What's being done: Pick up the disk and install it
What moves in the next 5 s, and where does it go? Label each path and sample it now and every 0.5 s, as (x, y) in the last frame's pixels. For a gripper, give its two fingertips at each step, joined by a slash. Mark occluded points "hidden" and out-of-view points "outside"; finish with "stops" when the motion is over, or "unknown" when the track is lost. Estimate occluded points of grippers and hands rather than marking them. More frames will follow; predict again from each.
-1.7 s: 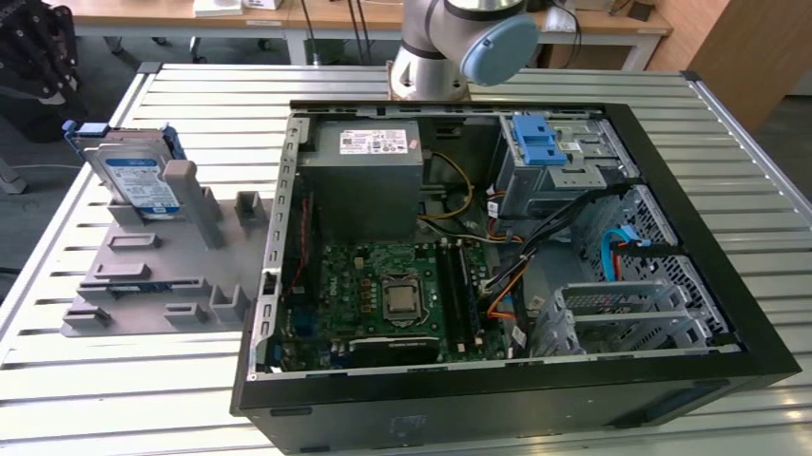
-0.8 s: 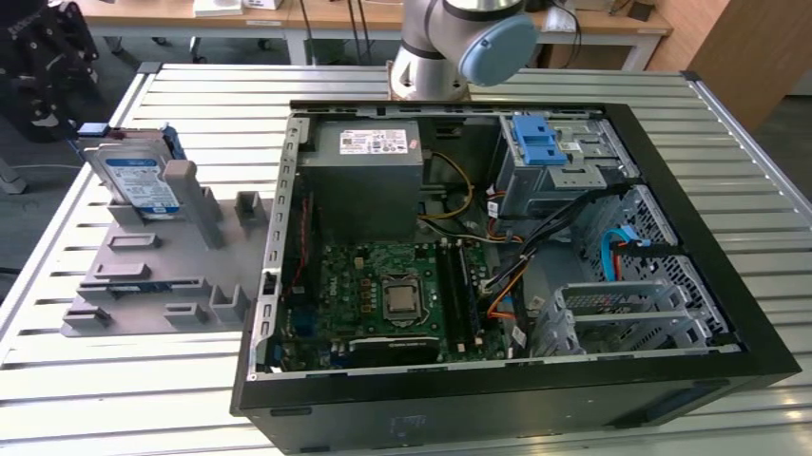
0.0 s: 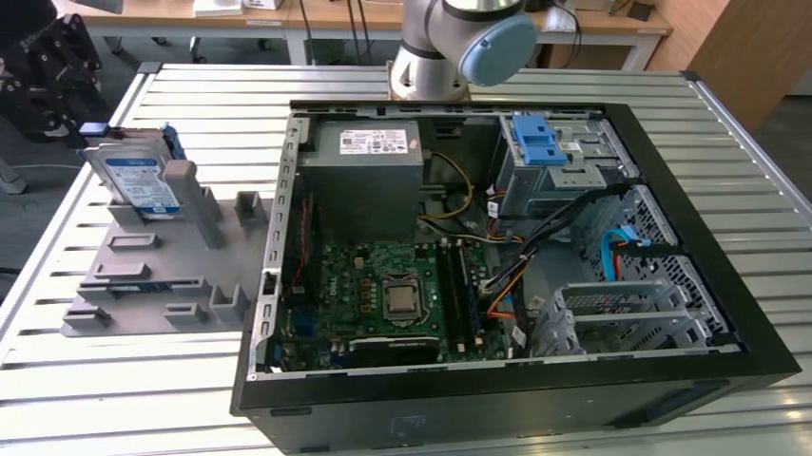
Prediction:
gripper: (102, 116)/(80, 148) (102, 117)/(81, 148) (103, 116)/(82, 148) (104, 115)/(83, 146) (104, 115)/(83, 147) (105, 117)/(84, 148) (105, 121)/(87, 148) (106, 128)/(92, 151) (108, 133)/(94, 157) (110, 138)/(95, 161) (111, 141)/(97, 164)

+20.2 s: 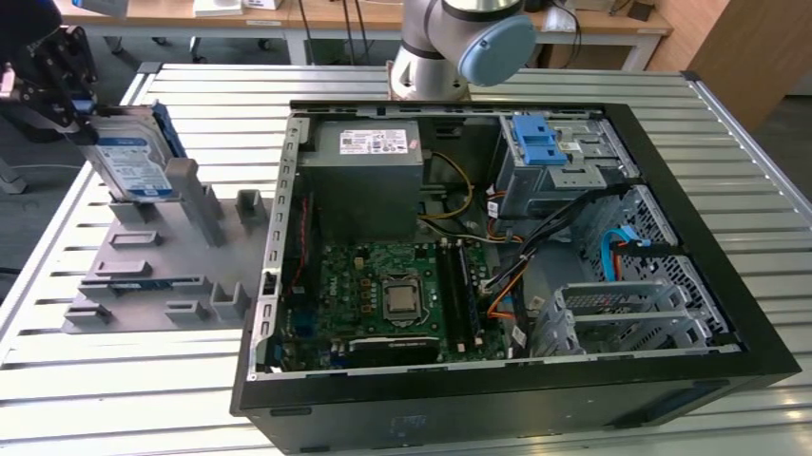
gripper: (98, 128)/(88, 144) (97, 127)/(88, 143) (97, 127)/(88, 143) (97, 127)/(87, 142) (96, 125)/(86, 141) (95, 125)/(86, 140) (95, 125)/(86, 140) (95, 124)/(85, 139) (93, 121)/(83, 136) (90, 117)/(80, 132) (88, 113)/(78, 129)

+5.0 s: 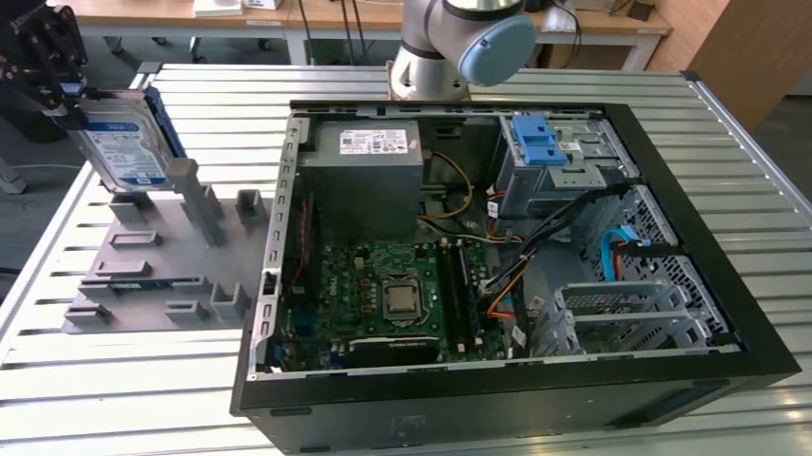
hard disk in blue caddy: (123, 139) (122, 138) (121, 135) (119, 133) (118, 131) (117, 129) (117, 128) (116, 126) (115, 123) stops
gripper: (88, 113)/(78, 129) (86, 111)/(77, 126) (85, 109)/(75, 124) (83, 106)/(73, 122) (82, 104)/(72, 119) (81, 102)/(70, 118) (79, 100)/(69, 115) (78, 98)/(67, 113) (76, 95)/(65, 110) stops

